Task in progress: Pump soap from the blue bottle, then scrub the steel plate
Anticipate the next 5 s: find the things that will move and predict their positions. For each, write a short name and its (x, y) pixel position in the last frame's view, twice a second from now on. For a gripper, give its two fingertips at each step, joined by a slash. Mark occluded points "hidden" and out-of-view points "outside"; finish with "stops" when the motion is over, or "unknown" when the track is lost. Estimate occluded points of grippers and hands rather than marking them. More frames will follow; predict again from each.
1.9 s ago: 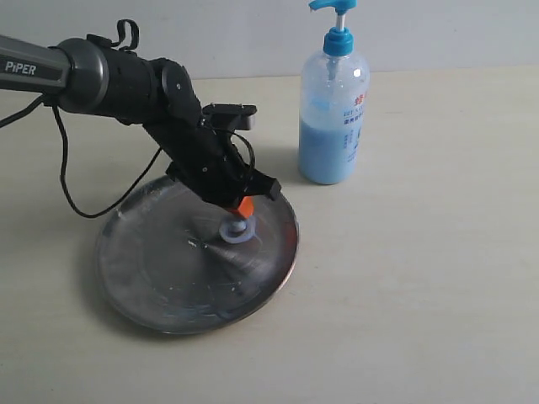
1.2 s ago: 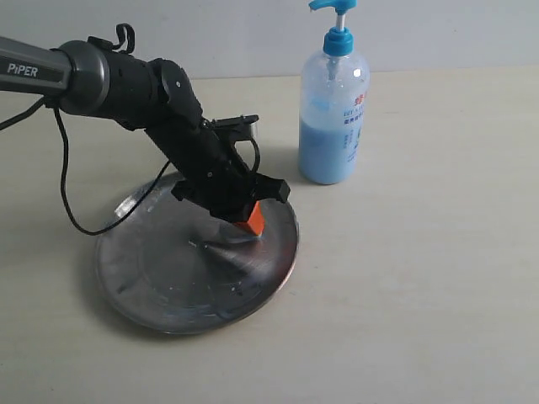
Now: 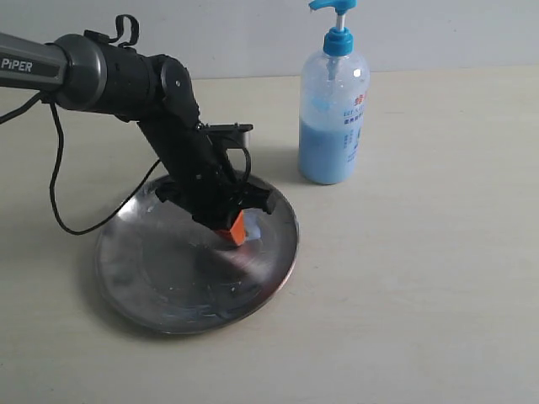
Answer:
robot's left gripper: (243, 244)/(244, 244) (255, 220)/(256, 220) (232, 223)/(233, 224) (247, 242)/(248, 242) (255, 224)/(256, 224) (253, 237)/(254, 237) (221, 217)/(222, 217) (245, 222)/(245, 223) (231, 228)/(232, 228) (260, 215)/(260, 216) (250, 229)/(250, 230)

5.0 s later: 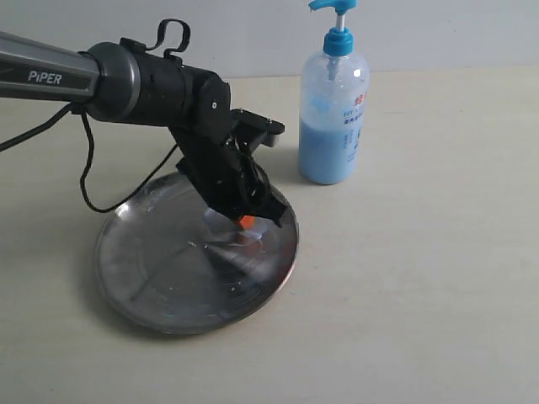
robot's left gripper: (250, 229)/(250, 230) (213, 211)/(214, 212) (253, 243)/(254, 243) (268, 229)/(269, 229) (208, 123)/(208, 123) (131, 81)/(132, 81) (37, 78)/(38, 78) outside outside stops

